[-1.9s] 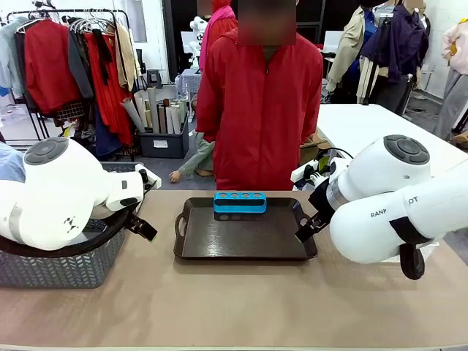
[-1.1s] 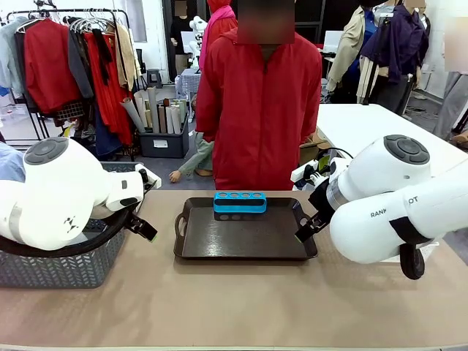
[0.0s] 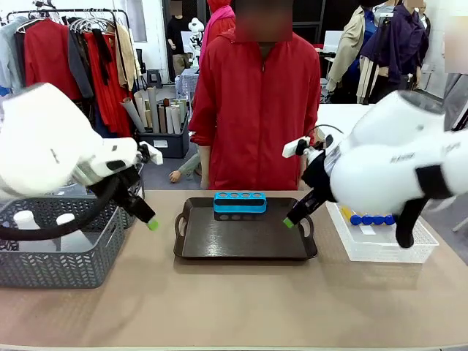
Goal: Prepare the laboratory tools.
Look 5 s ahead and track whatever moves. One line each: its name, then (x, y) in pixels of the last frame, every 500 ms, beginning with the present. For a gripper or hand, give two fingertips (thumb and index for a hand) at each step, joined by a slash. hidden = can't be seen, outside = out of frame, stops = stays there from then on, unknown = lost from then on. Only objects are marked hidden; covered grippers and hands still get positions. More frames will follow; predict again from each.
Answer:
hand on the right: outside outside outside outside outside outside outside outside (298, 190)/(307, 195) (335, 192)/(344, 197) (374, 202)/(386, 207)
robot's left gripper: (155, 228)/(137, 215) (142, 205)/(130, 195) (141, 203)/(128, 193) (140, 189)/(131, 177) (121, 151)/(124, 141) (96, 117)/(100, 110) (97, 104)/(100, 97) (91, 95)/(94, 86) (91, 95)/(94, 87) (91, 95)/(94, 87) (85, 100)/(86, 93)
robot's right gripper: (309, 209)/(287, 224) (322, 183)/(304, 194) (326, 180)/(308, 191) (318, 171)/(301, 183) (325, 117)/(311, 126) (354, 78)/(341, 88) (365, 67)/(351, 77) (371, 59)/(358, 68) stops

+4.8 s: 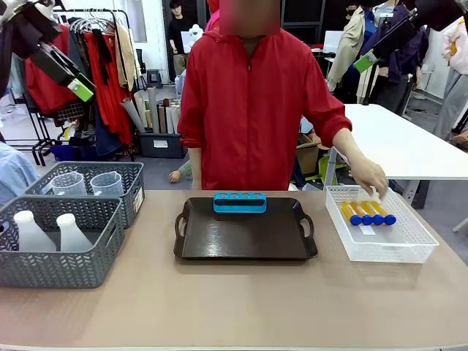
blue-capped test tube with orange liquid: (383, 214) (383, 214) (384, 203) (324, 131) (276, 71) (258, 32) (251, 8) (248, 3) (252, 22) (261, 89) (263, 162)
blue-capped test tube with orange liquid: (372, 214) (370, 214) (362, 214) stops
blue-capped test tube with orange liquid: (361, 214) (359, 214) (348, 214) stops
blue-capped test tube with orange liquid: (351, 214) (349, 214) (342, 214) stops
hand on the right: (371, 195)/(382, 198) (380, 214)/(393, 221) (380, 201)/(394, 203) (325, 125)/(333, 120) (279, 65)/(280, 51) (265, 31)/(263, 18) outside outside outside (265, 80)/(264, 67) (265, 155)/(266, 146)
robot's left gripper: (90, 98)/(93, 89) (76, 109)/(70, 101) (62, 146)/(42, 133) (64, 150)/(45, 138) (60, 165)/(36, 153) (52, 212)/(20, 203) (64, 224)/(34, 216) (84, 224)/(54, 217) (83, 223)/(51, 218) (81, 229)/(49, 225) (74, 229)/(57, 227)

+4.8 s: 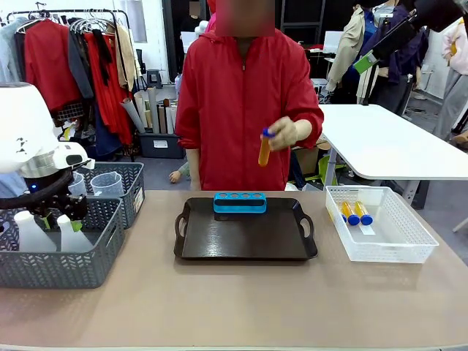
blue-capped test tube with orange liquid: (265, 148) (259, 184) (258, 193) stops
blue-capped test tube with orange liquid: (363, 214) (363, 214) (363, 214) (363, 214) (363, 214) (364, 214) (365, 213) (370, 204) (360, 184) (302, 114) (260, 43)
translucent white conical flask: (75, 237) (75, 238) (67, 219) (60, 166) (61, 116) (62, 100) (74, 104) (133, 118) (184, 134) (217, 150) (232, 159)
hand on the right: (268, 140)/(269, 130) (261, 178)/(260, 170) (261, 172)/(276, 176) (281, 173)/(292, 179) (313, 180)/(322, 184) (353, 197)/(363, 201) (365, 212)/(375, 219) (367, 200)/(382, 205) (357, 175)/(368, 176) (306, 103)/(306, 96) (265, 34)/(262, 26)
robot's left gripper: (77, 230)/(53, 226) (73, 229)/(59, 227) (68, 213)/(53, 210) (53, 148)/(37, 146) (53, 91)/(37, 87) (53, 77)/(38, 73) (61, 80)/(46, 76) (128, 97)/(115, 93) (191, 116)/(180, 111) (230, 139)/(220, 133) (230, 140)/(221, 134)

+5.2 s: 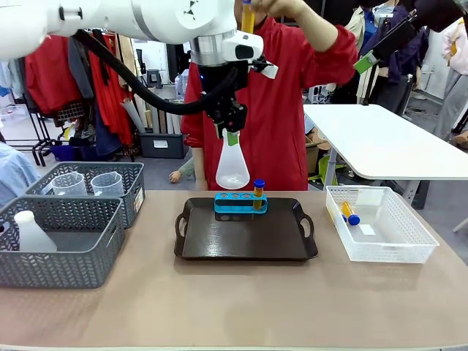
blue-capped test tube with orange liquid: (248, 14) hidden hidden hidden (253, 2) (252, 25) (249, 88) (246, 160) (246, 183) (246, 189) (246, 195)
translucent white conical flask: (233, 161) (244, 178) (256, 195) (268, 212) (268, 217) stops
hand on the right: (252, 7)/(250, 0) outside outside outside outside (257, 20)/(254, 9) (254, 78)/(250, 68) (251, 150)/(245, 142) (254, 171)/(250, 166) (268, 167)/(273, 168) (282, 162)/(297, 170)
robot's left gripper: (234, 144)/(225, 138) (262, 168)/(255, 161) (268, 187)/(262, 180) (270, 199)/(264, 192) (270, 206)/(264, 199) (270, 206)/(264, 198) (273, 203)/(261, 188) (274, 199)/(261, 183) (274, 200)/(261, 184) (267, 192)/(254, 177) (225, 149)/(208, 136)

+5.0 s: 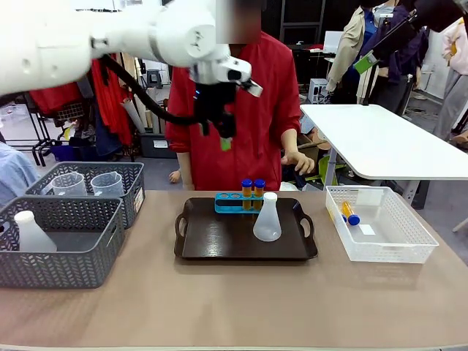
blue-capped test tube with orange liquid: (350, 214) (350, 214) (349, 213) (355, 202) (313, 141) (270, 80) (236, 22) hidden hidden hidden hidden
hand on the right: (282, 162)/(297, 170) (339, 186)/(351, 193) (348, 214)/(359, 221) (357, 196)/(370, 203) (316, 132)/(323, 133) (275, 68)/(275, 63) (243, 17)/(238, 7) outside outside outside outside
robot's left gripper: (225, 149)/(208, 136) (156, 135)/(129, 125) (111, 155)/(79, 148) (112, 155)/(80, 149) (89, 168)/(57, 163) (74, 178)/(41, 177) (77, 187)/(45, 187) (74, 193)/(43, 193) (76, 195)/(46, 195) (75, 198)/(46, 198) (71, 199)/(53, 199)

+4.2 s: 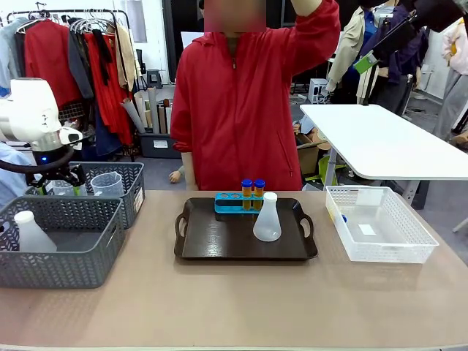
blue-capped test tube with orange liquid: hidden hidden hidden (235, 179) (235, 186) (235, 193) stops
blue-capped test tube with orange liquid: (339, 214) (339, 214) (339, 214) (339, 214) (339, 214) (339, 214) (339, 214) (346, 211) (329, 148) (265, 67) (247, 16)
clear plastic measuring cup: (70, 191) (70, 191) (70, 191) (70, 188) (71, 171) (71, 153) (68, 130) (67, 121) (69, 124) (70, 92) (84, 53)
hand on the right: outside outside outside (240, 162)/(243, 171) (276, 169)/(282, 176) (312, 175)/(321, 181) (343, 212)/(352, 220) (342, 211)/(355, 218) (328, 135)/(342, 140) (265, 56)/(264, 44) outside
robot's left gripper: (76, 197)/(46, 197) (75, 199)/(48, 198) (68, 200)/(56, 200) (64, 200)/(60, 200) (65, 192)/(60, 191) (67, 160)/(62, 159) (59, 133)/(54, 132) (57, 124)/(51, 124) (58, 127)/(53, 126) (55, 95)/(50, 95) (63, 47)/(58, 47)

